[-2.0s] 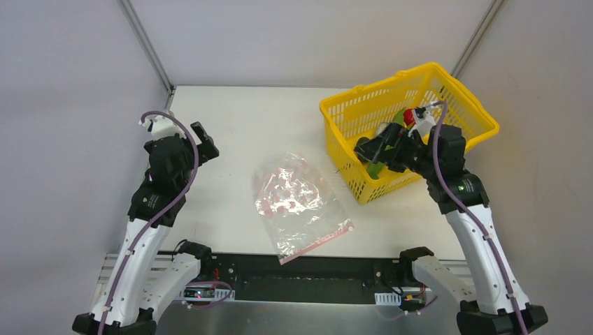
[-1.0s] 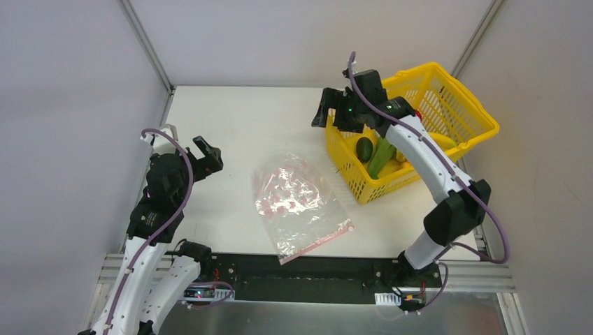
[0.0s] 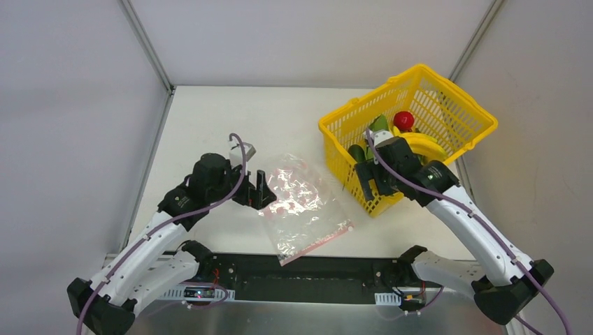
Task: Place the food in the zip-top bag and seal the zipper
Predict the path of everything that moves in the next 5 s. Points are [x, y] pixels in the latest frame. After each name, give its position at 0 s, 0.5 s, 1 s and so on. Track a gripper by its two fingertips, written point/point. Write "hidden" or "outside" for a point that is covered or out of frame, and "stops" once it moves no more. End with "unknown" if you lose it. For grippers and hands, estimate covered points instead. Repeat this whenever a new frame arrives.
clear zip-top bag with pink zipper: [298, 206] [298, 206] [298, 206] [299, 206] [302, 204] [292, 192] [279, 177] [282, 180] [283, 181] [280, 180] [277, 179]
robot's left gripper: [256, 188]/[276, 196] [288, 215]/[302, 235] [305, 230]/[316, 250] [304, 239]/[311, 251] [307, 245]/[307, 245] [296, 218]/[296, 218] [282, 205]/[282, 205] [289, 211]/[289, 211] [282, 207]/[293, 215] [280, 202]/[291, 209] [283, 211]/[293, 219]
robot's right gripper: [366, 189]/[394, 179] [371, 197]/[396, 187] [378, 163]/[409, 161] [388, 152]/[418, 157] [385, 152]/[414, 158] [359, 158]/[382, 159] [304, 187]/[317, 185] [295, 179]/[302, 180] [294, 177]/[294, 177] [304, 177]/[304, 177] [307, 178]/[307, 178]

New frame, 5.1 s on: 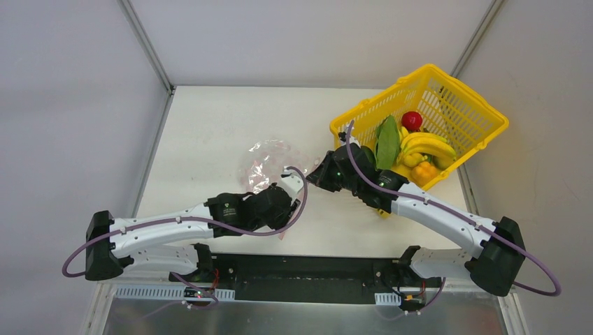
robot's left gripper: [281, 209]/[289, 215] [283, 206]/[295, 216] [284, 211]/[291, 218] [285, 213]/[292, 219] [288, 213]/[293, 218] [286, 213]/[289, 216] [288, 209]/[292, 213] [292, 204]/[292, 204] [292, 202]/[292, 202] [277, 195]/[277, 195] [257, 187]/[257, 187]
robot's right gripper: [307, 178]/[307, 178] [307, 178]/[307, 178] [307, 178]/[307, 178] [308, 180]/[308, 180] [308, 181]/[308, 181] [307, 181]/[307, 181] [307, 182]/[307, 182] [304, 182]/[313, 185] [303, 187]/[307, 188] [301, 188]/[301, 188] [301, 196]/[301, 196]

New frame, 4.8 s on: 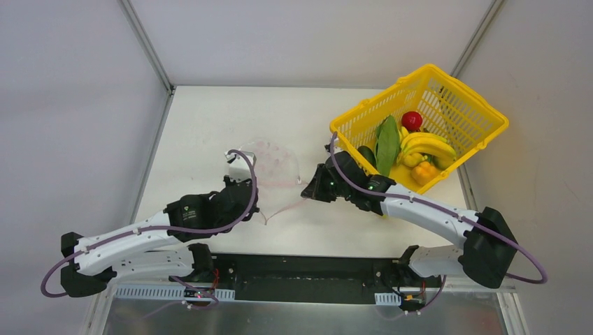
clear zip-top bag with pink zipper: [272, 176] [262, 176] [257, 175] [255, 175] [255, 176] [256, 178] [257, 179] [257, 179] [263, 179] [273, 180] [277, 181]
green leafy vegetable: [387, 143] [387, 143] [387, 143] [387, 143] [387, 144] [386, 145] [393, 131] [404, 116] [391, 99] [330, 118] [303, 135]
robot's left gripper: [255, 187]/[255, 187] [270, 186]/[270, 186] [262, 182]/[262, 182] [259, 183]/[259, 183] [266, 185]/[266, 185] [268, 188]/[268, 188] [268, 188]/[268, 188] [268, 188]/[268, 188] [275, 188]/[275, 188] [285, 181]/[285, 181] [287, 182]/[287, 182]
robot's right gripper: [303, 193]/[303, 193] [293, 185]/[293, 185] [293, 180]/[301, 180] [332, 142]/[350, 142] [381, 123]/[404, 135] [376, 148]/[395, 158] [389, 137]/[395, 140] [400, 125]/[405, 128] [385, 108]/[387, 109] [323, 135]/[325, 133] [301, 148]/[303, 146]

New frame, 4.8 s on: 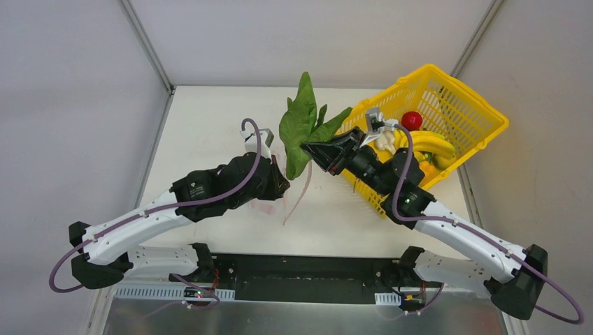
clear zip-top bag with pink zipper: [276, 180] [280, 183] [284, 185] [285, 188] [284, 191] [283, 192] stops
green leafy vegetable: [306, 125] [297, 157] [289, 190] [284, 198] [280, 199] [278, 200] stops
large yellow banana bunch: [426, 144] [426, 144] [426, 144] [426, 144] [426, 144] [421, 146] [420, 148] [419, 152] stops
robot's left gripper: [288, 182]/[288, 182] [280, 177]/[280, 177] [268, 172]/[268, 172] [264, 175]/[264, 175] [270, 180]/[270, 180] [268, 182]/[268, 182] [266, 184]/[266, 184] [267, 185]/[267, 185] stops
robot's right gripper: [302, 143]/[304, 141] [297, 159]/[301, 151] [293, 166]/[302, 149] [315, 130]/[333, 122] [407, 105]/[427, 121] [424, 107]/[439, 129] [421, 121]/[431, 138] [417, 137]/[418, 139] [404, 118]/[411, 128] [401, 131]/[414, 149] [388, 151]/[399, 161]

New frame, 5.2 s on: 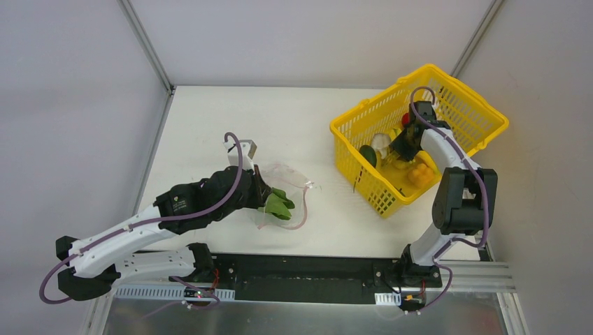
large yellow banana bunch: [414, 150] [413, 138] [412, 119] [396, 137] [399, 158] [396, 158] [395, 157] [394, 156] [393, 140] [378, 124] [338, 153]
robot's right gripper: [393, 152]/[399, 157] [396, 147]/[396, 147] [401, 127]/[401, 127] [382, 120]/[382, 120] [388, 126]/[407, 138] [364, 153]/[386, 161] [367, 166]/[386, 171] [376, 174]/[380, 175] [381, 154]/[386, 155] [365, 129]/[369, 129] [326, 177]/[327, 175]

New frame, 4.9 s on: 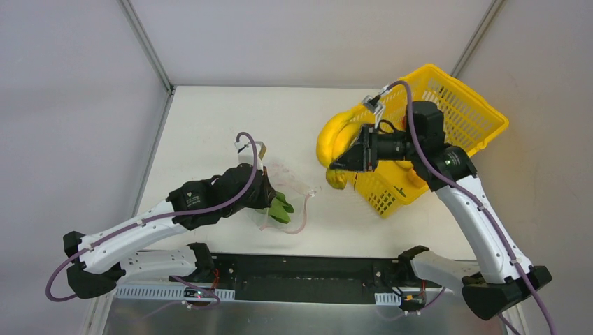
clear zip-top bag with pink zipper: [281, 196] [281, 196] [278, 196] [282, 197] [286, 193] [290, 185] [295, 180] [302, 179] [313, 179] [320, 176] [289, 167]
green leafy vegetable: [277, 206] [276, 205] [272, 206] [277, 206] [283, 201] [289, 194] hidden hidden [332, 185] [333, 183] hidden
large yellow banana bunch: [342, 143] [307, 225] [296, 246] [293, 237] [296, 218] [296, 201] [296, 188] [300, 183] [311, 186] [318, 186] [286, 172]
robot's left gripper: [275, 191]/[275, 191] [273, 190]/[273, 190] [268, 191]/[268, 191] [275, 196]/[275, 196] [280, 200]/[280, 200] [285, 202]/[285, 202] [291, 199]/[291, 199] [279, 185]/[279, 185] [282, 184]/[282, 184] [288, 182]/[288, 182] [271, 177]/[271, 177]
robot's right gripper: [330, 166]/[332, 164] [310, 261]/[310, 257] [308, 270]/[307, 267] [306, 251]/[306, 248] [306, 244]/[306, 242] [297, 216]/[300, 215] [289, 202]/[294, 203] [292, 188]/[304, 188] [302, 196]/[309, 194] [295, 183]/[297, 178] [277, 177]/[273, 178]

